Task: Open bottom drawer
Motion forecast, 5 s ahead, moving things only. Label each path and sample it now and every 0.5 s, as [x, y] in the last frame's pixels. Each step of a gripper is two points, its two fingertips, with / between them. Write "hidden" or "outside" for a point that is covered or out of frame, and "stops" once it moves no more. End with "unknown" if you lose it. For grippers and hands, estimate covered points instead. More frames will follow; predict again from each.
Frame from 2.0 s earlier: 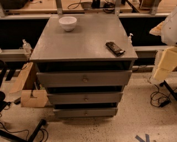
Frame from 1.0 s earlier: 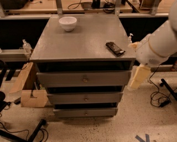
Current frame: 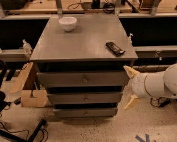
robot gripper with yellow fingers: [124, 66]/[124, 109] [124, 66]/[122, 108] [120, 72]/[119, 113] [116, 82]/[116, 119] [112, 90]/[113, 124] [111, 94]/[111, 126] [111, 98]/[111, 129] [107, 100]/[107, 130] [103, 103]/[104, 132] [101, 105]/[101, 132] [100, 106]/[99, 131]

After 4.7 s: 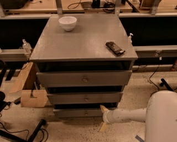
robot gripper with yellow fingers: [100, 105]/[100, 131] [99, 106]/[98, 131] [98, 106]/[98, 131] [98, 106]/[98, 130] [97, 106]/[97, 130] [96, 107]/[95, 129] [94, 107]/[94, 128] [93, 107]/[93, 128] stops

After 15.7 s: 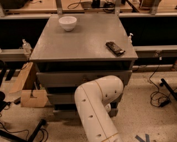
grey bottom drawer: [85, 112] [85, 112] [85, 112] [85, 112] [85, 112] [85, 112] [85, 112] [85, 112] [85, 112] [86, 114] [86, 116]
robot gripper with yellow fingers: [90, 109]/[90, 127] [90, 110]/[90, 127] [90, 110]/[90, 128] [90, 110]/[90, 128] [90, 110]/[90, 128] [90, 110]/[90, 128] [90, 110]/[90, 128] [90, 110]/[90, 128] [90, 111]/[90, 128] [88, 115]/[88, 130] [87, 119]/[88, 133]

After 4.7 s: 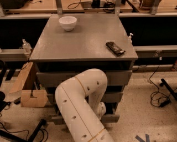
grey bottom drawer: [86, 115] [86, 116] [86, 116] [86, 117] [86, 118] stops
robot gripper with yellow fingers: [87, 116]/[88, 130] [88, 119]/[88, 133] [89, 120]/[90, 134] [90, 121]/[90, 135] [91, 123]/[91, 136] [91, 123]/[92, 137] [92, 123]/[92, 137] [93, 124]/[93, 138] stops

